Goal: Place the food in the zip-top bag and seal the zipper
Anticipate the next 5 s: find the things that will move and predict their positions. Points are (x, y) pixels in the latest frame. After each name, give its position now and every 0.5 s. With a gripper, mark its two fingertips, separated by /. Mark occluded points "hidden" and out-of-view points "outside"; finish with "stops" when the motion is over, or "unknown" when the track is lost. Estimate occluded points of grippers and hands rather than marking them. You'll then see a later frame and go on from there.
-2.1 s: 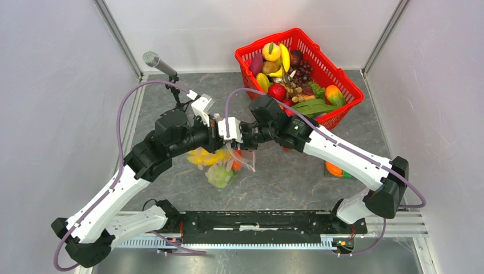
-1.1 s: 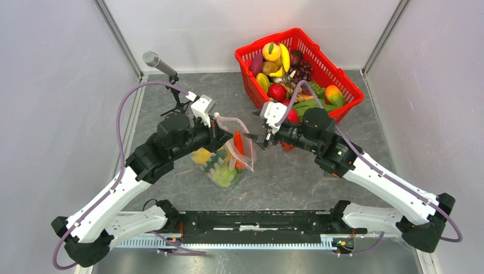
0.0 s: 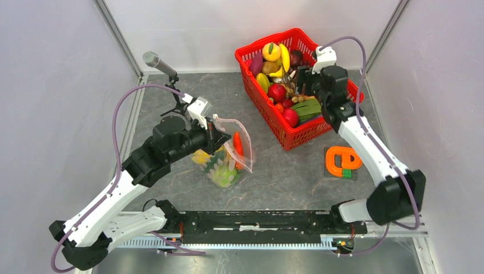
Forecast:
bunch of tan longans on twigs: (294, 89) (294, 89) (294, 89) (296, 90) (300, 94) (286, 108) (261, 129) (249, 135) (243, 132) (239, 134) (237, 138)
robot's right gripper: (296, 80)/(314, 77) (278, 68)/(293, 64) (279, 76)/(291, 72) (287, 76)/(287, 76) (299, 72)/(299, 72) (287, 83)/(287, 83) (259, 112)/(259, 112) (238, 121)/(238, 121) (236, 114)/(236, 114) (228, 112)/(228, 112) (231, 110)/(231, 110)

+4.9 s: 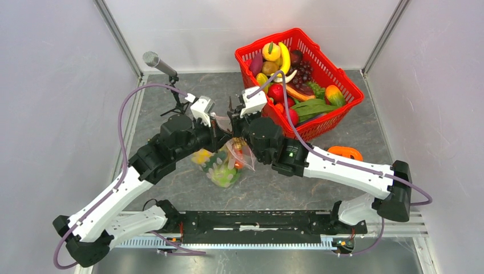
bunch of tan longans on twigs: (237, 138) (236, 142) hidden (247, 134) (244, 130) (245, 131) (244, 141) (246, 147) (243, 147) (241, 141) (243, 140)
robot's right gripper: (231, 110)/(231, 110) (229, 115)/(229, 115) (252, 110)/(252, 110) (242, 105)/(242, 105) (238, 104)/(238, 104) (244, 104)/(244, 104) (234, 118)/(234, 118) (242, 118)/(242, 118) (229, 129)/(241, 120) (237, 126)/(243, 119) (238, 137)/(239, 136)

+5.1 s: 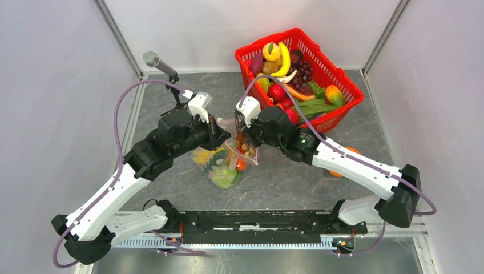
clear zip-top bag: (225, 153) (225, 153) (225, 153) (234, 142) (234, 141) (230, 147) (228, 142) (223, 146) stops
bunch of tan longans on twigs: (244, 140) (242, 142) (242, 141) (244, 135) (240, 132) (237, 137) (232, 135) (235, 139) (235, 140) stops
robot's left gripper: (230, 134)/(230, 134) (230, 134)/(230, 134) (230, 134)/(230, 134) (215, 128)/(215, 128) (227, 131)/(227, 131) (217, 130)/(217, 130) (212, 127)/(212, 127) (218, 128)/(218, 128) (220, 128)/(220, 128) (223, 128)/(223, 128) (226, 128)/(226, 128)
robot's right gripper: (243, 132)/(245, 129) (238, 137)/(247, 123) (245, 127)/(249, 122) (255, 117)/(255, 117) (241, 117)/(241, 117) (244, 121)/(244, 121) (247, 111)/(247, 111) (240, 118)/(240, 118) (241, 123)/(241, 123) (237, 121)/(246, 113) (262, 90)/(279, 81)

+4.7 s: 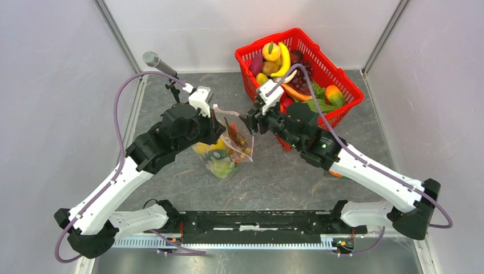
bunch of tan longans on twigs: (237, 141) (239, 141) (239, 141) (239, 142) (239, 142) (239, 142) (239, 142) (239, 142) (237, 142) (235, 142) (228, 143)
white garlic bulb: (284, 78) (284, 78) (284, 78) (284, 78) (285, 77) (287, 78) (264, 104) (242, 130) (239, 138) (238, 140) (234, 133)
robot's right gripper: (241, 114)/(253, 103) (287, 75)/(304, 73) (293, 77)/(305, 79) (286, 73)/(297, 75) (292, 76)/(294, 77) (303, 71)/(303, 71) (286, 90)/(286, 90) (250, 122)/(250, 121) (241, 133)/(244, 128) (241, 133)/(245, 127) (263, 111)/(267, 108)

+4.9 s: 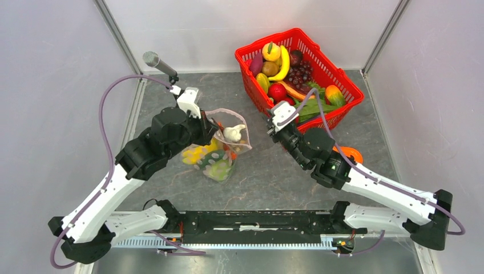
clear zip-top bag: (218, 145) (218, 149) (218, 153) (221, 151) (227, 151) (226, 151) (226, 151) (225, 151) (222, 151) (219, 151) (217, 151)
bunch of tan longans on twigs: (228, 142) (229, 146) (231, 148) (237, 151) (236, 150) (236, 150) (236, 150) (235, 150) (234, 150) hidden hidden
white garlic bulb: (234, 133) (232, 135) (232, 138) (242, 150) (246, 156) (245, 155) (245, 155) (244, 153) (244, 152) hidden hidden
purple sweet potato: (256, 64) (256, 64) (256, 64) (256, 64) (256, 64) (258, 64) (264, 79) (253, 110) (237, 135) (232, 145) (231, 152)
robot's left gripper: (217, 126)/(217, 126) (226, 130)/(226, 130) (217, 121)/(217, 121) (233, 135)/(233, 135) (234, 134)/(234, 134) (234, 134)/(234, 134) (232, 136)/(232, 136) (231, 132)/(231, 132) (225, 132)/(225, 132) (223, 134)/(223, 134) (218, 133)/(218, 133)
robot's right gripper: (262, 111)/(265, 109) (283, 86)/(300, 81) (271, 81)/(287, 77) (254, 57)/(268, 54) (250, 67)/(263, 66) (255, 68)/(262, 67) (265, 69)/(272, 66) (247, 120)/(252, 112) (234, 143)/(239, 136) (222, 144)/(227, 137) (216, 145)/(223, 135)

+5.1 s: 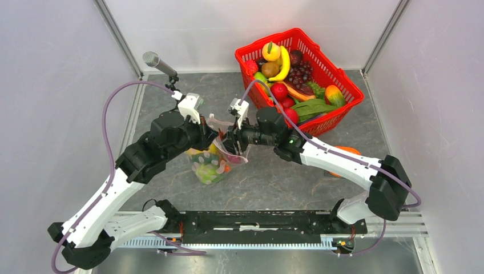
clear zip-top bag: (217, 151) (218, 151) (216, 151) (212, 152) (208, 151) (208, 151) (208, 151) (211, 146) (216, 139) (218, 148) (217, 148)
white garlic bulb: hidden hidden (234, 148) (228, 153) (225, 147) (227, 149) (225, 148) (223, 148) (221, 149) (226, 152) (226, 152)
purple sweet potato: (231, 153) (231, 153) (222, 131) (215, 142) (212, 139) (213, 141) (207, 143) (204, 143) (203, 143) (201, 153) (199, 153)
robot's left gripper: (217, 132)/(217, 132) (216, 132)/(216, 132) (216, 132)/(216, 132) (209, 131)/(209, 131) (202, 129)/(202, 129) (203, 131)/(203, 131) (203, 131)/(203, 131) (191, 129)/(191, 129) (198, 128)/(198, 128) (203, 132)/(203, 132) (206, 130)/(206, 130)
robot's right gripper: (218, 146)/(223, 138) (221, 143)/(223, 139) (216, 121)/(219, 119) (210, 136)/(220, 126) (218, 131)/(230, 116) (224, 128)/(237, 118) (230, 131)/(230, 131) (231, 118)/(231, 118) (235, 116)/(235, 116) (239, 115)/(248, 107) (268, 81)/(289, 73)

